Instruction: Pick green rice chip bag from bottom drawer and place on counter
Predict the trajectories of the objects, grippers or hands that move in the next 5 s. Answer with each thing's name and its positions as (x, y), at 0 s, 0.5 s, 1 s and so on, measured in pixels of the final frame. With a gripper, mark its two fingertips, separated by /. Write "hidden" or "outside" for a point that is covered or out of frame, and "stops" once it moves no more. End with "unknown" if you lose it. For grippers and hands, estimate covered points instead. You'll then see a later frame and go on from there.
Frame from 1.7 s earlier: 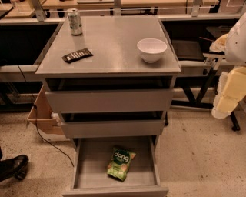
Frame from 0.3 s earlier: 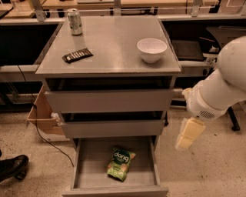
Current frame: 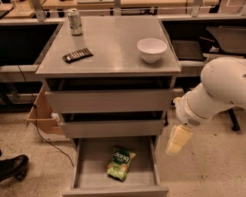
robot gripper: (170, 153)/(174, 102) (165, 155)/(171, 105) (153, 159)/(161, 115) (138, 165)/(147, 126) (128, 169)/(139, 135) (122, 173)/(132, 143) (121, 175)/(130, 145) (120, 174)/(130, 146) (118, 175)/(130, 148) (116, 175)/(128, 150) (115, 176)/(127, 153)

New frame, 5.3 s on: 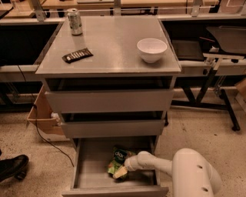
green rice chip bag: (120, 163) (121, 162) (122, 160) (122, 159) (125, 158) (129, 156) (135, 155) (138, 160) (141, 165) (145, 166) (148, 167)
robot gripper: (115, 177)/(127, 154) (116, 174)/(127, 155) (117, 171)/(127, 156) (117, 169)/(127, 157) (119, 167)/(129, 155) (124, 164)/(133, 152) (131, 162)/(141, 149) (135, 165)/(144, 153) (139, 169)/(147, 157) (142, 171)/(151, 157) (145, 172)/(154, 157)

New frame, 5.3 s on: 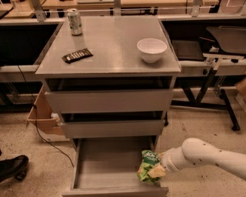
green rice chip bag: (150, 167) (155, 155) (158, 140) (160, 130) (158, 128) (159, 103) (159, 78) (140, 53) (119, 43) (99, 43) (93, 45)
robot gripper: (148, 174)/(157, 157) (154, 163)/(164, 145) (156, 151)/(167, 131) (157, 142)/(169, 121) (156, 140)/(167, 118) (157, 118)/(169, 93) (157, 95)/(172, 67) (138, 69)/(153, 42) (116, 58)/(131, 32) (96, 55)/(109, 32) (88, 56)/(101, 35)

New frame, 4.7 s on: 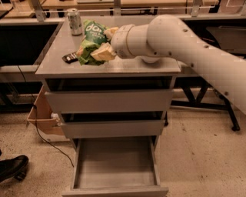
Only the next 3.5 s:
green rice chip bag: (95, 43) (92, 46) (91, 48) (92, 49) (93, 50) (94, 53) stops
robot gripper: (90, 55)/(104, 33) (87, 56)/(100, 36) (87, 57)/(99, 38) (88, 58)/(100, 39) (88, 59)/(100, 40) (88, 68)/(107, 33) (91, 69)/(113, 28) (101, 68)/(122, 23)

